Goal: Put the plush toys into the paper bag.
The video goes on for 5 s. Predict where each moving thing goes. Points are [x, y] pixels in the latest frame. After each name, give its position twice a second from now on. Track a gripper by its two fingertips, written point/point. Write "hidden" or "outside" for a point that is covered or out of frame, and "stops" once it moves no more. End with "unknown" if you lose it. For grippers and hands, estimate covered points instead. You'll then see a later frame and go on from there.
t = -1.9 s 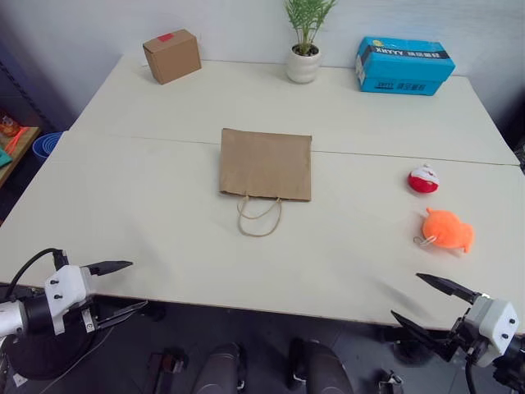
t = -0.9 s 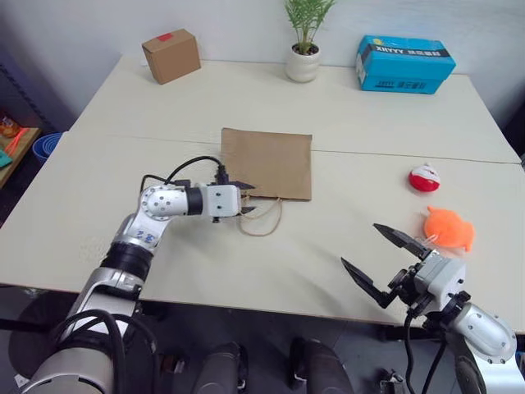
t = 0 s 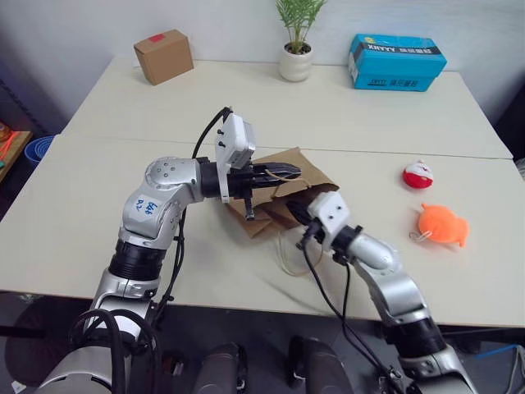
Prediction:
brown paper bag: [277, 192] [268, 187] [270, 193] [275, 199] [278, 202] [278, 203] [273, 204] [266, 206] [256, 206] stops
orange plush toy: [443, 225] [441, 224] [443, 225] [445, 226] [443, 223] [380, 236] [317, 231] [281, 217] [268, 216] stops
red and white plush toy: [418, 175] [416, 174] [418, 175] [419, 176] [424, 177] [422, 177] [423, 177] [426, 178] [415, 173] [417, 175] [376, 197]
left gripper: [301, 170]/[300, 173] [290, 102]/[290, 106] [297, 117]/[298, 121] [302, 154]/[303, 158] [300, 163]/[301, 166] [301, 158]/[302, 161] [300, 156]/[301, 160] [299, 157]/[299, 161] [291, 156]/[291, 160] stops
right gripper: [288, 201]/[285, 204] [281, 208]/[278, 212] [303, 211]/[290, 225] [428, 252]/[391, 268] [454, 223]/[426, 237] [384, 225]/[373, 238] [345, 222]/[333, 241] [351, 211]/[334, 238] [438, 211]/[403, 227] [434, 180]/[410, 190] [376, 187]/[368, 194]

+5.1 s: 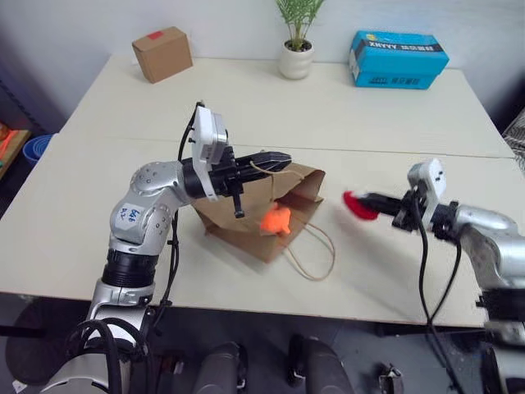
brown paper bag: [258, 207] [257, 204] [254, 202] [258, 203] [272, 192] [300, 194] [275, 190] [265, 190] [256, 191] [261, 191] [262, 191]
orange plush toy: [272, 218] [264, 213] [258, 211] [255, 210] [262, 198] hidden hidden hidden hidden hidden hidden
red and white plush toy: [362, 204] [289, 204] [281, 207] [281, 209] [290, 187] hidden [291, 181] [274, 182] [264, 183] [269, 183] hidden
left gripper: [290, 156]/[291, 160] [299, 164]/[300, 167] [297, 159]/[297, 163] [298, 159]/[298, 163] [294, 130]/[295, 133] [270, 127]/[274, 138] [224, 138]/[232, 169] [215, 141]/[218, 150] [195, 162]/[201, 183] [220, 186]/[241, 220] [241, 198]/[254, 210]
right gripper: [359, 195]/[354, 200] [290, 190]/[285, 196] [307, 197]/[290, 219] [297, 234]/[291, 242] [324, 201]/[321, 204] [348, 173]/[345, 180] [387, 180]/[380, 200] [389, 191]/[373, 215] [382, 194]/[363, 219] [375, 206]/[356, 248] [372, 203]/[354, 249]

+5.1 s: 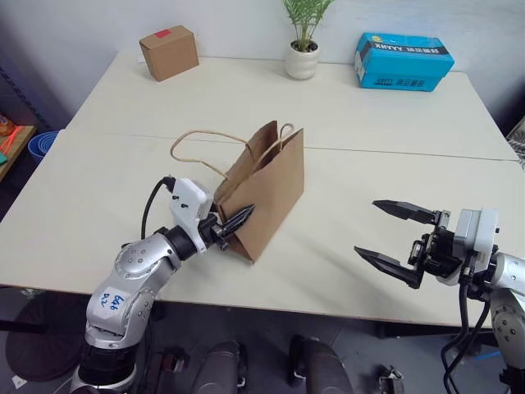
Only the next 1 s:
brown paper bag: [262, 191] [297, 227] [294, 241]
left gripper: [245, 199]/[255, 205] [270, 202]/[274, 209] [253, 198]/[259, 218]
right gripper: [372, 202]/[354, 247] [417, 232]/[394, 274] [438, 245]/[410, 286]

